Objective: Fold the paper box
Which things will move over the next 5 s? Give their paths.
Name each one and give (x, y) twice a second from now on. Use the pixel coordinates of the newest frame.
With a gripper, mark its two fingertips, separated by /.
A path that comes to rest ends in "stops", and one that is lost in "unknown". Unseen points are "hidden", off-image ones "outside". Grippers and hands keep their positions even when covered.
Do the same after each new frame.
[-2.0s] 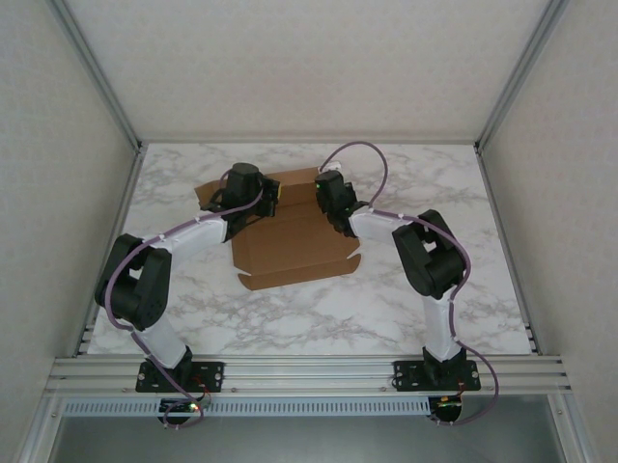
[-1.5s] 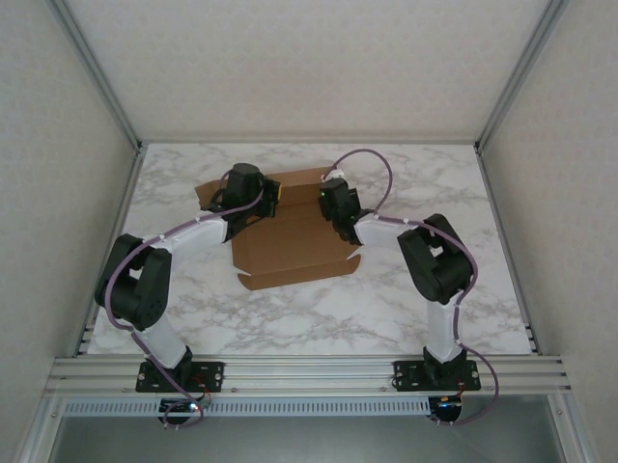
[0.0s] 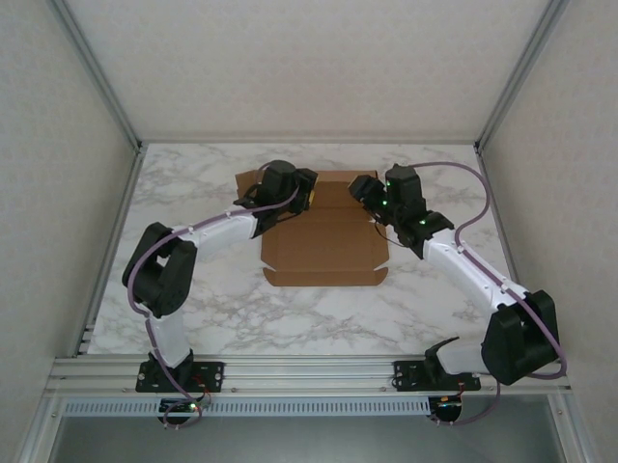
brown cardboard box: (321, 226) (321, 226) (321, 226) (321, 225) (321, 225) (324, 225) (334, 226) (341, 227) stops
robot's left gripper: (312, 190)/(315, 177) (285, 188)/(296, 174) (235, 183)/(250, 176) (222, 186)/(239, 179) (224, 179)/(241, 171) (224, 181)/(239, 171) (240, 181)/(253, 172) (275, 177)/(285, 167) (289, 189)/(298, 179) (297, 181)/(302, 173) (298, 180)/(300, 176)
robot's right gripper: (354, 185)/(366, 197) (328, 182)/(338, 201) (315, 174)/(321, 186) (316, 174)/(319, 180) (318, 173)/(321, 181) (323, 177)/(325, 181) (331, 179)/(331, 179) (340, 181)/(340, 181) stops

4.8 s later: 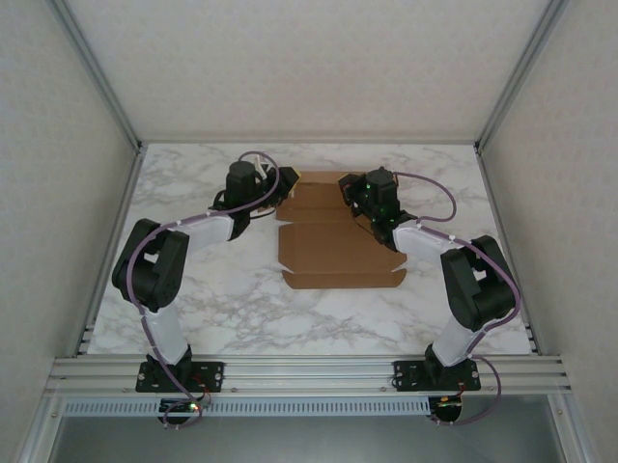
brown cardboard box: (338, 228) (345, 231) (350, 234) (351, 234) (353, 234) (353, 233) (350, 234) (351, 235) (355, 235) stops
robot's left gripper: (299, 178)/(301, 174) (293, 188)/(301, 178) (276, 208)/(285, 202) (287, 208)/(300, 201) (291, 218)/(304, 212) (297, 217)/(308, 210) (308, 216)/(320, 210) (317, 219)/(329, 215) (305, 206)/(319, 203) (254, 164)/(267, 160) (245, 175)/(258, 171)
robot's right gripper: (340, 181)/(340, 181) (345, 185)/(345, 185) (350, 186)/(350, 186) (352, 185)/(352, 185) (352, 185)/(352, 185) (352, 184)/(352, 184) (351, 185)/(351, 185) (353, 186)/(353, 186) stops

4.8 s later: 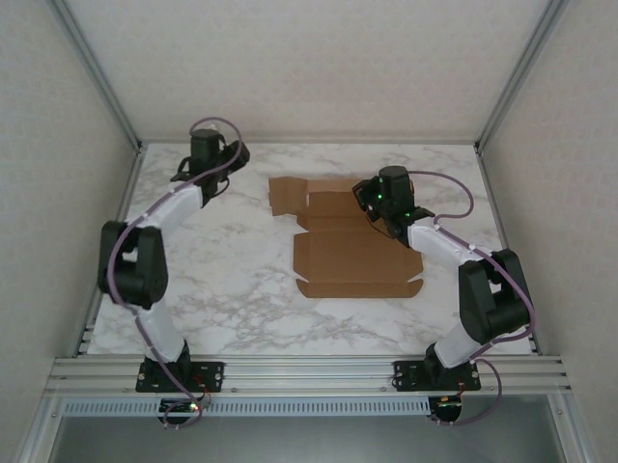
brown cardboard box: (353, 235) (358, 239) (362, 242) (365, 244) (365, 244) (367, 239) (365, 233) (361, 230) (356, 231) stops
robot's left gripper: (231, 156)/(243, 149) (261, 187)/(274, 185) (281, 202)/(294, 203) (288, 215)/(302, 216) (285, 212)/(301, 213) (294, 205)/(310, 206) (295, 197)/(310, 197) (285, 192)/(299, 191) (280, 199)/(293, 197) (254, 197)/(270, 193) (250, 198)/(262, 190)
robot's right gripper: (356, 189)/(356, 189) (355, 190)/(355, 190) (355, 189)/(355, 189) (356, 190)/(356, 190) (354, 189)/(354, 189) (353, 185)/(353, 185) (354, 176)/(354, 176) stops

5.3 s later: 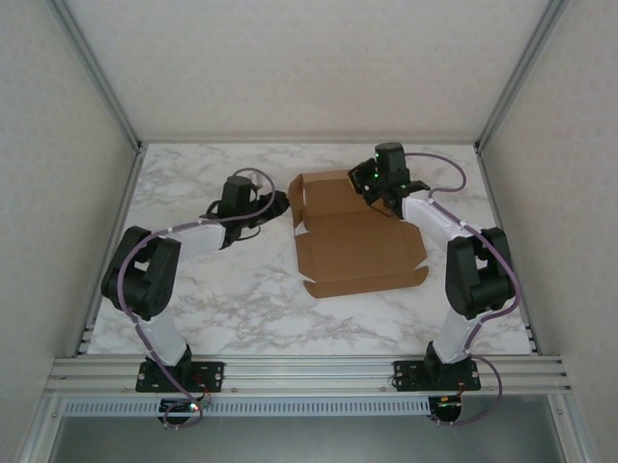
brown cardboard box: (357, 232) (359, 232) (359, 232) (359, 235) (358, 240) (354, 247) (351, 249) (348, 251) stops
robot's left gripper: (274, 207)/(287, 200) (293, 197)/(305, 191) (300, 201)/(314, 199) (298, 204)/(314, 205) (294, 206)/(310, 208) (294, 207)/(310, 209) (293, 209)/(306, 210) (296, 207)/(298, 208) (295, 205)/(298, 205) (283, 209)/(296, 209) (280, 211)/(297, 211)
robot's right gripper: (350, 177)/(350, 177) (350, 177)/(350, 177) (350, 178)/(350, 178) (351, 183)/(351, 183) (352, 191)/(352, 191) (350, 199)/(350, 199) (351, 200)/(351, 200) (345, 202)/(345, 202) stops

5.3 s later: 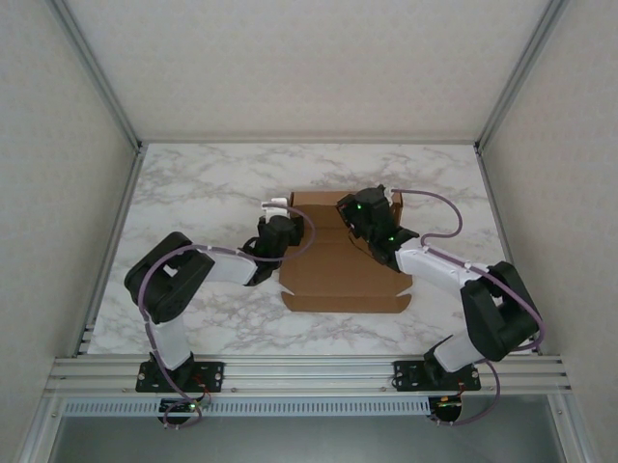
brown cardboard box: (347, 252) (345, 250) (346, 248) (343, 246) (342, 246) (344, 249) (346, 248) (346, 248) (345, 245) (345, 243) (345, 235)
robot's left gripper: (275, 215)/(295, 215) (277, 214)/(295, 214) (282, 215)/(297, 215) (293, 210)/(296, 210) (287, 209)/(298, 208) (274, 213)/(294, 213) (261, 191)/(281, 189) (245, 183)/(266, 181) (241, 185)/(262, 183) stops
robot's right gripper: (343, 201)/(343, 201) (344, 198)/(344, 198) (345, 196)/(345, 196) (343, 197)/(343, 197) (344, 199)/(344, 199) (345, 201)/(345, 201) (344, 198)/(352, 212) (345, 203)/(361, 210) (340, 202)/(363, 178) (340, 207)/(352, 181) (355, 175)/(372, 159)

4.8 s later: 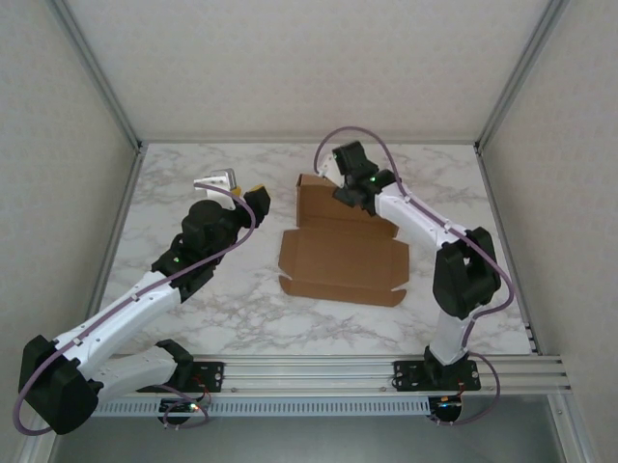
brown cardboard box: (345, 241) (346, 225) (347, 210) (349, 205) (345, 204) (337, 205) (338, 204) (344, 201) (344, 196) (340, 190) (336, 184)
robot's left gripper: (239, 187)/(261, 185) (238, 187)/(260, 186) (237, 187)/(259, 185) (236, 186)/(258, 184) (236, 186)/(258, 184) (236, 186)/(258, 184) (237, 186)/(258, 184) (231, 184)/(253, 182) (210, 175)/(233, 170) stops
robot's right gripper: (347, 189)/(360, 168) (373, 163)/(389, 157) (362, 162)/(379, 162) (374, 157)/(393, 160) (389, 173)/(406, 183) (377, 186)/(389, 199) (385, 186)/(391, 196) (400, 189)/(404, 199) (402, 225)/(407, 236) (366, 239)/(376, 248) (356, 221)/(372, 224)

